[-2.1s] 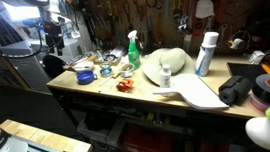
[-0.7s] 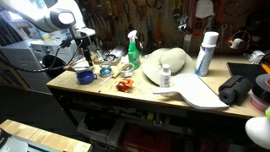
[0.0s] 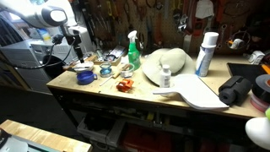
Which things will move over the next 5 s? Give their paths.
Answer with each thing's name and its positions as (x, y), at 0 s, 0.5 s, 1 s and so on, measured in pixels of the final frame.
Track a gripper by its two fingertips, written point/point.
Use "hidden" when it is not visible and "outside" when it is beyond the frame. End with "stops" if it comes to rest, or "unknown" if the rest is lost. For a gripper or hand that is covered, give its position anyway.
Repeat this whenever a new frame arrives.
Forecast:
gripper: (84, 63)/(81, 59) (80, 61)/(78, 58) (72, 61)/(73, 57) (65, 66)/(65, 62) (69, 71)/(68, 67) (69, 70)/(68, 66) (73, 70)/(72, 66) (74, 71)/(74, 68) (74, 70)/(74, 69) (71, 62)/(71, 61) (76, 53)/(76, 52)

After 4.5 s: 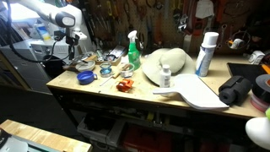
black marker: (84, 66) (84, 66) (84, 66) (84, 66) (84, 66) (84, 66) (84, 66) (84, 67) (87, 64) (91, 58) (96, 52)
gripper: (71, 61)/(71, 61) (77, 52)/(77, 52) (78, 53)/(77, 51) (80, 60)/(75, 57) (82, 63)/(75, 60) (83, 63)/(77, 61) (87, 66)/(83, 64) (88, 68)/(84, 66) (85, 68)/(84, 67) (88, 59)/(87, 58) (104, 54)/(104, 54)

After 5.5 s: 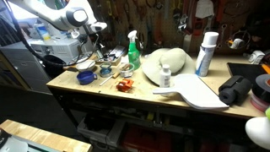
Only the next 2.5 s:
black marker: (98, 53) (100, 61) (101, 64) (103, 65) stops
gripper: (107, 58)/(106, 57) (101, 63)/(101, 63) (102, 65)/(101, 64) (104, 65)/(103, 64) (106, 64)/(104, 62) (106, 54)/(102, 49)

